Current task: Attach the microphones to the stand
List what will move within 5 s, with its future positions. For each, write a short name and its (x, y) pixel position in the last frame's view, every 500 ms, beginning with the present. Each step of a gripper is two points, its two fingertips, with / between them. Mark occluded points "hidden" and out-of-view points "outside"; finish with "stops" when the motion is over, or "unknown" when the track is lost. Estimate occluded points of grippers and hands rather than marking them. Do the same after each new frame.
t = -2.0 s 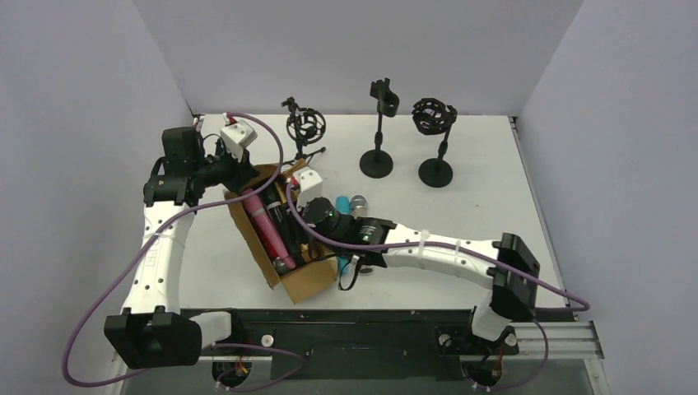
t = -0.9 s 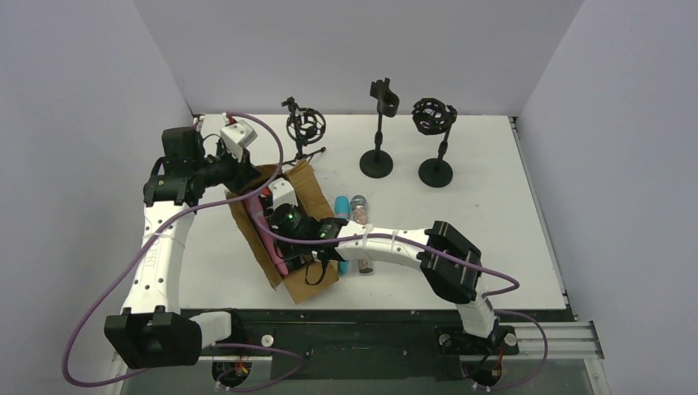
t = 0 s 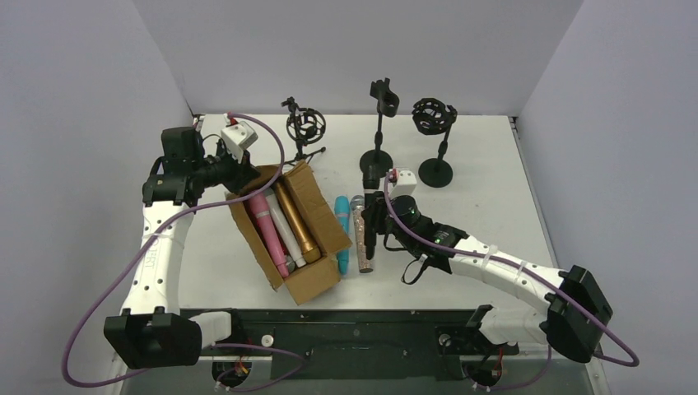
slim black microphone: (371, 216) (385, 238) (379, 235) stops
pink microphone: (268, 232) (268, 232) (268, 232) (268, 232) (269, 232) (270, 232) (279, 230) (305, 226) (375, 219) (405, 230) (397, 235)
robot's right gripper: (363, 214)/(371, 214) (380, 240)/(387, 240) (374, 233)/(387, 234) (355, 211)/(366, 210) (273, 242)/(286, 234) (267, 237)/(279, 229) (264, 229)/(272, 225) (291, 221)/(299, 217) (378, 208)/(386, 208) (399, 225)/(406, 226) (389, 229)/(399, 229)

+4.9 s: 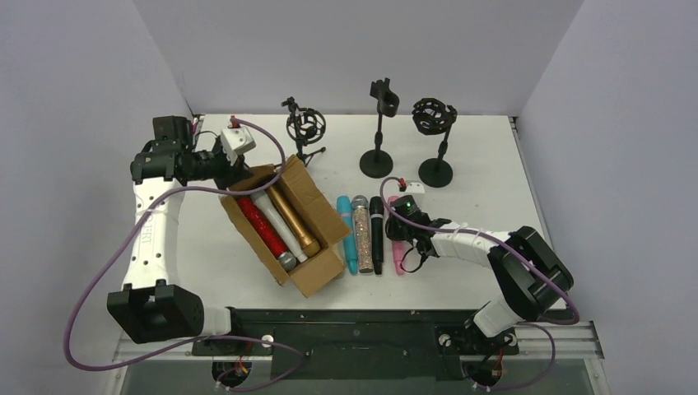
gold microphone: (292, 220) (299, 223) (297, 223) hidden hidden hidden hidden (347, 208) (407, 215) (418, 224) (414, 227)
robot's right gripper: (391, 229)/(399, 229) (373, 212)/(388, 212) (287, 225)/(301, 218) (284, 240)/(298, 231) (288, 238)/(301, 230) (281, 242)/(291, 236) (279, 244)/(286, 239) (319, 233)/(327, 229) (412, 228)/(420, 229) (410, 238)/(418, 238) (406, 237)/(418, 238)

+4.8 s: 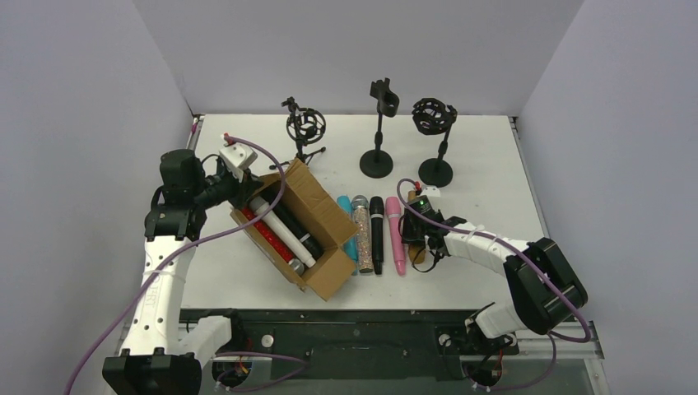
cardboard box: (293, 229) (294, 235) (294, 241) (294, 244) (292, 244) (292, 243) (291, 239) stops
white microphone: (281, 230) (282, 231) (283, 231) (284, 233) (284, 233) (285, 232) (306, 228) hidden hidden (421, 223) (421, 223)
robot's right gripper: (407, 238)/(418, 239) (399, 210)/(410, 212) (308, 236)/(318, 229) (284, 245)/(293, 238) (278, 238)/(287, 231) (276, 236)/(283, 231) (291, 232)/(299, 227) (354, 230)/(362, 226) (427, 214)/(435, 215) (421, 226)/(429, 227) (410, 225)/(424, 226)

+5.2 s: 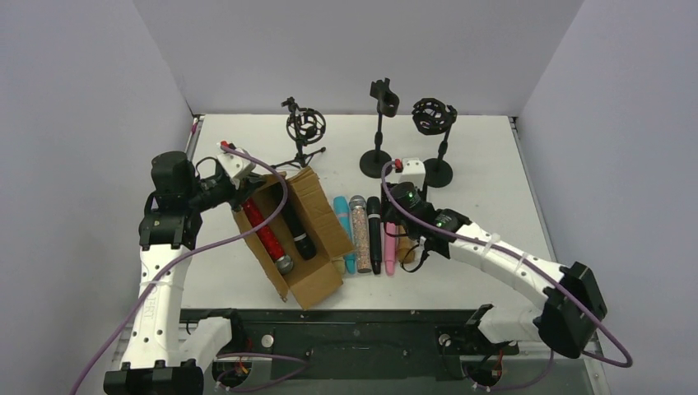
black microphone with white ring: (293, 225) (293, 225) hidden hidden hidden hidden (295, 226) (329, 225) (426, 200) (429, 211) (432, 218)
robot's right gripper: (384, 207)/(402, 206) (294, 231)/(308, 223) (277, 233)/(292, 223) (277, 227)/(287, 221) (269, 229)/(277, 224) (267, 229)/(274, 224) (278, 235)/(285, 230) (318, 232)/(325, 227) (427, 200)/(435, 202) (432, 220)/(440, 222) (428, 224)/(435, 225)

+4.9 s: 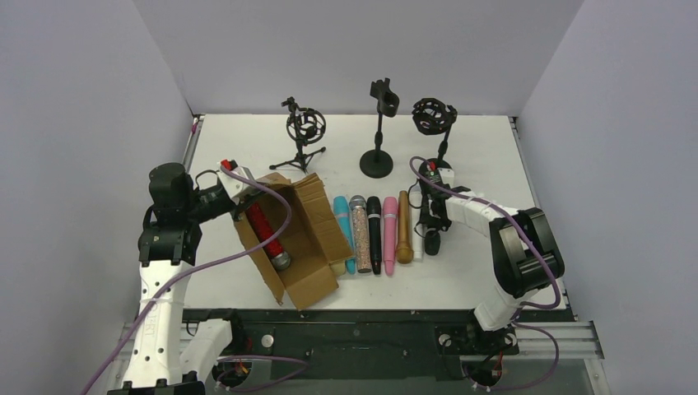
cardboard box: (292, 241) (292, 241) (292, 241) (292, 241) (290, 243) (287, 244) (287, 238) (287, 237) (284, 228) (259, 210) (256, 208)
red glitter microphone: (268, 236) (268, 236) (268, 236) (268, 236) (268, 237) (267, 238) (272, 232) (280, 227) (284, 225) (307, 208) (383, 181)
robot's left gripper: (270, 187)/(270, 187) (270, 187)/(270, 187) (270, 188)/(270, 188) (271, 188)/(271, 188) (271, 190)/(271, 190) (270, 192)/(270, 192) (269, 191)/(269, 191) (262, 184)/(262, 184) (255, 173)/(255, 173) (219, 145)/(250, 164) (196, 185)/(231, 189)
robot's right gripper: (428, 223)/(436, 225) (424, 224)/(436, 226) (424, 220)/(436, 222) (359, 210)/(371, 207) (281, 249)/(291, 240) (261, 243)/(270, 235) (263, 235)/(271, 230) (277, 240)/(285, 234) (282, 240)/(290, 233) (306, 221)/(315, 215) (362, 188)/(372, 186)

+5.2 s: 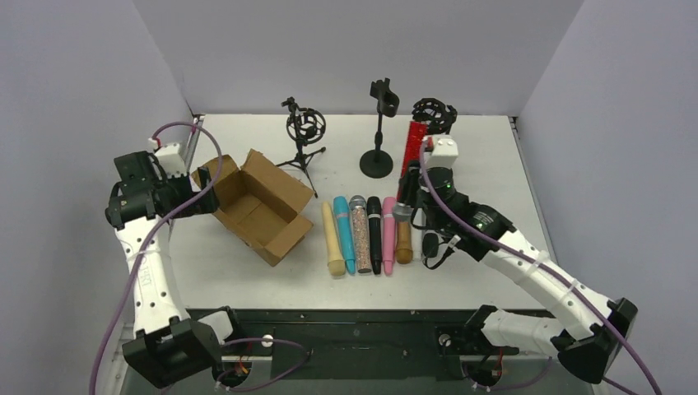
cardboard box: (255, 207) (252, 210) (247, 214) (223, 207) (198, 200) (192, 205) (188, 208) stops
red glitter microphone: (410, 171) (450, 192) (460, 213) (455, 218) (448, 220) stops
robot's left gripper: (187, 208)/(220, 204) (210, 227)/(238, 220) (211, 204)/(216, 204) (205, 198)/(205, 198) (164, 179)/(167, 180) (146, 150)/(182, 152) (183, 152)/(213, 155) (206, 174)/(231, 173) (229, 177)/(255, 185) (230, 163)/(255, 172) (241, 162)/(262, 174)
robot's right gripper: (401, 181)/(411, 182) (456, 214)/(466, 216) (461, 223)/(470, 225) (448, 227)/(456, 229) (442, 229)/(450, 231) (433, 234)/(452, 238) (438, 226)/(457, 232) (441, 212)/(460, 219) (436, 231)/(455, 238) (434, 235)/(448, 242) (440, 239)/(448, 244)

